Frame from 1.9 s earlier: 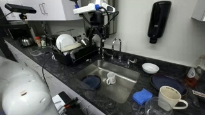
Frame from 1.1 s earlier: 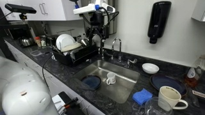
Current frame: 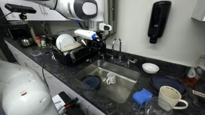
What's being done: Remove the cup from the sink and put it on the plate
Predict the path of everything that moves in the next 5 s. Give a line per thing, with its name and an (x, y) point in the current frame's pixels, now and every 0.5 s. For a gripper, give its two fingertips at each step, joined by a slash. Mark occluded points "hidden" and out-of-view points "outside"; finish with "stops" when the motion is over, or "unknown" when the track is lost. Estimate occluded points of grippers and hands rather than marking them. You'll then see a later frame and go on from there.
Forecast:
gripper: (102, 58)/(93, 54) (101, 66)/(93, 62) (103, 69)/(96, 66) (105, 70)/(97, 66) (105, 73)/(98, 70) (108, 77)/(102, 74) (107, 83)/(101, 79) (110, 82)/(104, 78) (111, 81)/(105, 79) (109, 81)/(106, 80) (108, 81)/(107, 81)

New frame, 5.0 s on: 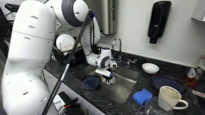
white mug: (111, 79) (116, 78) (123, 77) (128, 73) (133, 70) (136, 67) (129, 64) (129, 63) (135, 66) (143, 70) (146, 72)
gripper: (108, 81)/(107, 81) (114, 79)/(112, 78) (121, 76)/(120, 76) (125, 74)/(123, 73) (130, 66)/(129, 65) (135, 64)/(133, 63) (131, 59)/(129, 58) (131, 57)/(130, 56) (140, 61)/(139, 61) (149, 65)/(147, 64) (152, 66)/(151, 65)

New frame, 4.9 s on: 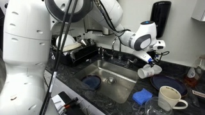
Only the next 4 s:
white mug: (146, 72) (147, 72) (153, 71) (160, 72) (163, 75) (167, 78) (171, 81) (172, 83) (174, 85)
gripper: (152, 66)/(150, 65) (153, 66)/(152, 65) (159, 65)/(157, 64) (168, 68)/(166, 67) (176, 72)/(174, 71) (176, 74)/(169, 70) (174, 72)/(163, 69) (167, 71)/(154, 70) (160, 72)/(146, 70)

